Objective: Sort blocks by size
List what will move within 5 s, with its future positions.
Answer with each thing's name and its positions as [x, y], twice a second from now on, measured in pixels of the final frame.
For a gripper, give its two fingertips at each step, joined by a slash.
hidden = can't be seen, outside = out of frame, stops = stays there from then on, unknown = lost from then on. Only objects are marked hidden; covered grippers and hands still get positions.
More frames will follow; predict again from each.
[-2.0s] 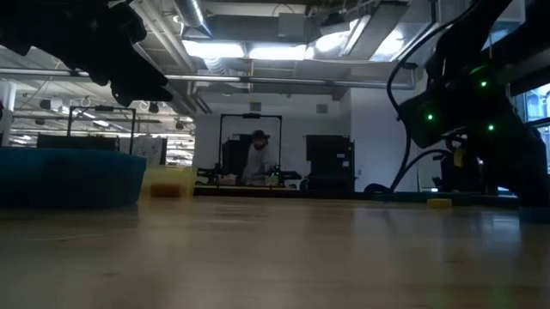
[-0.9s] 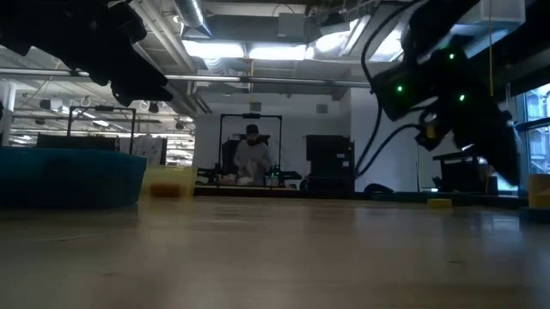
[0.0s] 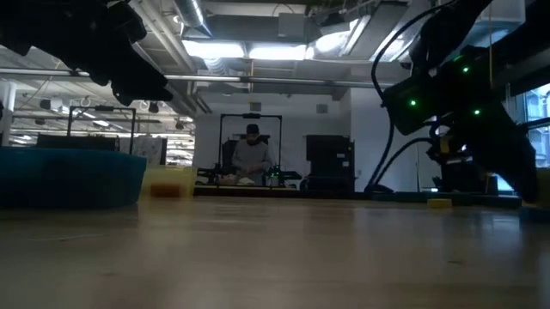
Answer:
yellow cylinder block: [547, 188] [524, 191] [525, 192] [516, 189] [447, 171] [314, 134] [214, 93] [134, 108] [53, 134] [62, 145] hidden
robot's left gripper: [171, 97]/[165, 85] [171, 97]/[165, 85] [170, 99]/[164, 88] [170, 99]/[164, 88] [170, 99]/[165, 87] [177, 78]/[172, 63] [179, 46]/[173, 28] [181, 41]/[176, 23] stops
robot's right gripper: [537, 203]/[530, 189] [504, 174]/[502, 165] [532, 196]/[527, 185] [531, 194]/[529, 189] [452, 166]/[453, 164] [310, 124]/[316, 127] [214, 87]/[221, 95] [120, 89]/[131, 98] [66, 134]/[82, 140] [73, 142]/[95, 148] [131, 122]/[152, 126]

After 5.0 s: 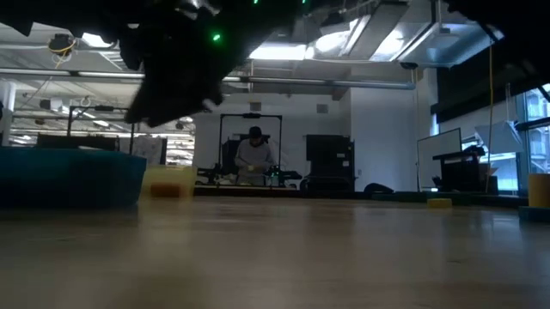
flat blue block: [538, 215] [538, 215] [538, 215] [538, 215] [538, 215] [535, 215] [537, 216] [528, 211] [504, 198] [368, 104] [315, 60]
robot's left gripper: [180, 41]/[175, 22] [179, 45]/[174, 27] [178, 50]/[173, 32] [178, 50]/[173, 33] [178, 50]/[173, 33] [178, 50]/[173, 33] [178, 50]/[173, 33] [178, 50]/[173, 33] [179, 54]/[174, 38] [205, 65]/[199, 49] [233, 60]/[228, 41]
robot's right gripper: [131, 122]/[152, 126] [245, 157]/[253, 147] [373, 158]/[375, 150] [510, 173]/[506, 172] outside outside outside outside [516, 204]/[511, 205] [366, 113]/[366, 118] [308, 70]/[310, 77]

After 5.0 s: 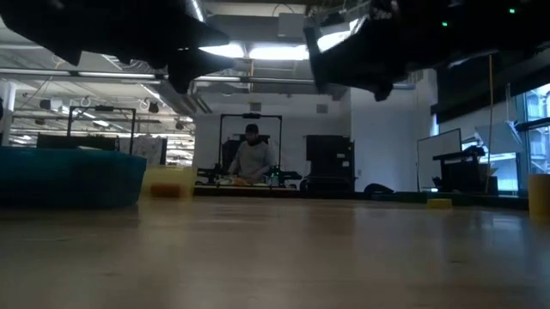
flat blue block: [315, 60] [272, 44] [250, 36] [244, 34] [237, 31] [222, 22] hidden hidden hidden hidden hidden
robot's left gripper: [233, 60]/[228, 41] [240, 58]/[235, 37] [260, 42]/[252, 14] [254, 46]/[245, 19] [256, 31]/[247, 5] [251, 28]/[247, 18] [152, 39]/[138, 25] outside outside outside outside
robot's right gripper: [308, 70]/[310, 77] [264, 44]/[268, 53] [246, 49]/[251, 57] [244, 41]/[249, 50] [227, 38]/[233, 47] [223, 30]/[235, 49] [253, 29]/[257, 58] [251, 58]/[258, 87] [250, 51]/[257, 87] [247, 38]/[253, 77] [247, 38]/[253, 77]

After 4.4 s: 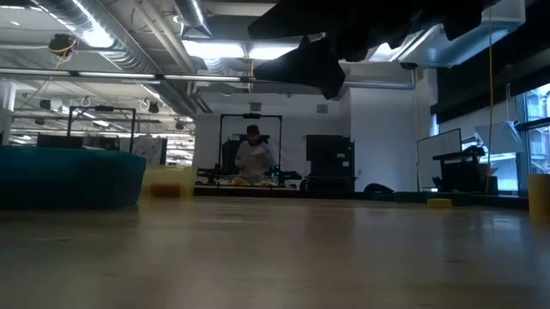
long flat yellow block: [439, 203] [439, 203] [439, 203] [439, 203] [439, 203] [439, 203] [439, 203] [437, 203] [438, 203] [435, 203] [422, 200]
robot's left gripper: outside outside outside outside [148, 87]/[125, 71] [195, 128]/[191, 122] [193, 130]/[188, 126] stops
robot's right gripper: [247, 38]/[253, 77] [247, 38]/[253, 77] [247, 38]/[253, 77] [247, 41]/[254, 79] [324, 111]/[338, 120] [404, 160]/[429, 155] [427, 194]/[458, 191] [424, 197]/[455, 198] [418, 191]/[448, 193] [422, 208]/[452, 208] [422, 210]/[433, 209]

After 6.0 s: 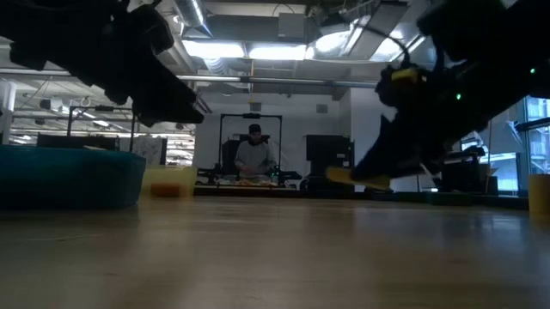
long flat yellow block: [358, 179] [302, 136] [281, 133] [275, 122] [270, 111] [262, 103] [251, 107] [251, 110] [253, 113] [209, 100] [60, 24]
robot's left gripper: [201, 118]/[194, 100] [239, 104]/[229, 79] [259, 113]/[246, 90] [256, 97]/[248, 75] [258, 106]/[246, 80] [260, 98]/[250, 77] [253, 97]/[248, 89] [249, 110]/[238, 90] [247, 107]/[242, 99] [206, 90]/[198, 83] [72, 16]/outside
robot's right gripper: [352, 181]/[357, 184] [294, 137]/[297, 144] [270, 133]/[274, 141] [265, 121]/[269, 129] [261, 113]/[266, 122] [256, 99]/[261, 109] [238, 103]/[244, 113] [239, 106]/[245, 115] [239, 104]/[246, 114] [248, 61]/[258, 91] [265, 100]/[274, 120]

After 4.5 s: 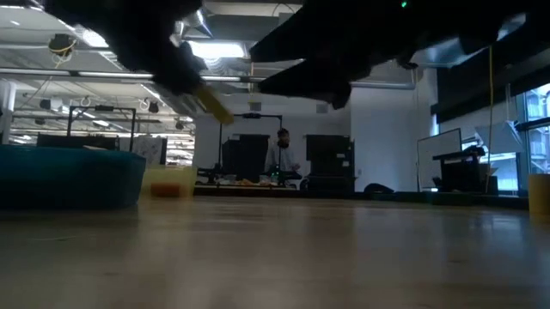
long flat yellow block: [209, 100] [60, 24] hidden hidden hidden hidden hidden hidden hidden hidden hidden
robot's left gripper: [206, 90]/[198, 83] [72, 16]/outside outside outside outside outside outside outside [22, 35]/outside [153, 69]/[123, 54] [177, 100]/[161, 91]
robot's right gripper: [248, 61]/[258, 91] [265, 100]/[274, 120] [268, 110]/[279, 126] [269, 113]/[280, 128] [271, 116]/[282, 130] [271, 116]/[282, 130] [271, 116]/[282, 130] [271, 117]/[282, 130] [277, 127]/[287, 140] [333, 144]/[345, 147] [398, 172]/[408, 168]

